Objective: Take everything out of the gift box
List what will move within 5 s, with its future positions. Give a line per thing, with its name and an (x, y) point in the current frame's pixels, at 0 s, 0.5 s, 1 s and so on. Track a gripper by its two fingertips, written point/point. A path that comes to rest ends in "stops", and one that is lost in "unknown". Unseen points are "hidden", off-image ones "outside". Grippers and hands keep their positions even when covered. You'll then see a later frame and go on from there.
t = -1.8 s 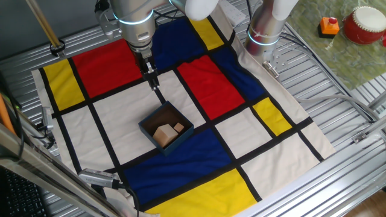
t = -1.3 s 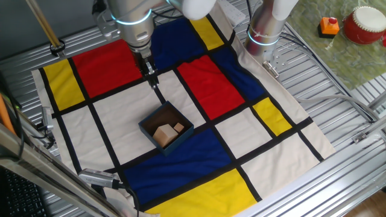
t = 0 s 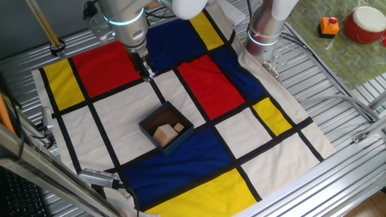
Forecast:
gripper: (148, 81)/(148, 81) (148, 79)/(148, 79) (147, 89)/(147, 89) (143, 105)/(143, 105) (143, 106)/(143, 106) (143, 106)/(143, 106) (143, 106)/(143, 106) (153, 107)/(153, 107) (168, 112)/(168, 112) (170, 124)/(170, 124) (169, 128)/(169, 128)

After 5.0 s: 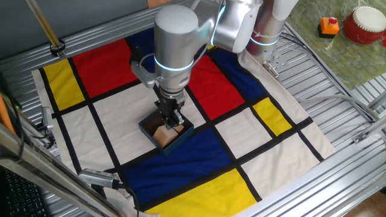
gripper: (169, 128)/(169, 128) (170, 128)/(170, 128) (173, 131)/(166, 125) (175, 132)/(164, 122) (174, 131)/(165, 124) (176, 132)/(163, 123) (176, 131)/(163, 122) (173, 133)/(160, 124) (173, 133)/(161, 124) (173, 134)/(160, 125) (172, 137)/(160, 128)

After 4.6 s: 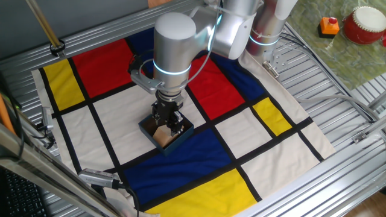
large wooden cube: (165, 136) (165, 136) (165, 136) (165, 136) (165, 136) (164, 136) (164, 136) (165, 136) (170, 134) (177, 134) (182, 137)
gripper: (173, 135)/(161, 126) (172, 137)/(160, 128) (171, 137)/(159, 128) (173, 138)/(157, 127) (170, 139)/(158, 130) (170, 139)/(158, 130) (170, 139)/(158, 130) (171, 139)/(159, 129) (175, 136)/(164, 126) (181, 137)/(170, 126) (184, 142)/(174, 131)

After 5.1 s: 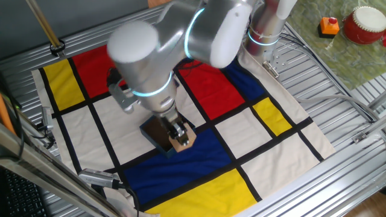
large wooden cube: (183, 138) (190, 144) (193, 148) (193, 150) (194, 150) (193, 151) (194, 150) (192, 168) stops
gripper: (185, 145)/(175, 133) (192, 150)/(183, 138) (196, 156)/(187, 143) (197, 154)/(187, 142) (197, 154)/(187, 142) (196, 155)/(187, 143) (196, 155)/(187, 142) (198, 162)/(185, 145) (195, 158)/(177, 139) (185, 143)/(168, 128) (179, 137)/(165, 124)

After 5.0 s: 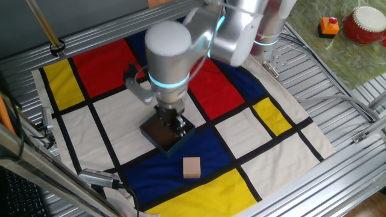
gripper: (179, 137)/(165, 124) (175, 132)/(167, 125) (179, 130)/(171, 123) (184, 128)/(176, 122) (184, 127)/(176, 122) (184, 128)/(175, 122) (183, 129)/(175, 123) (183, 129)/(175, 123) (185, 130)/(177, 125) stops

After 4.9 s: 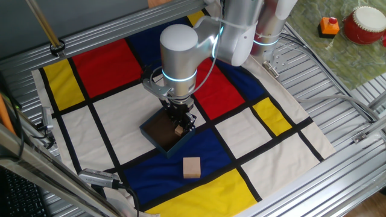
small wooden cube: (179, 130) (179, 130) (179, 131) (177, 129) (175, 126) (171, 123) (167, 122) (167, 122) (166, 122) (166, 122) (165, 118)
gripper: (185, 132)/(177, 126) (185, 132)/(177, 127) (185, 133)/(177, 127) (183, 132)/(178, 128) (179, 130)/(174, 126) (178, 124)/(171, 120) (172, 123)/(166, 119) stops

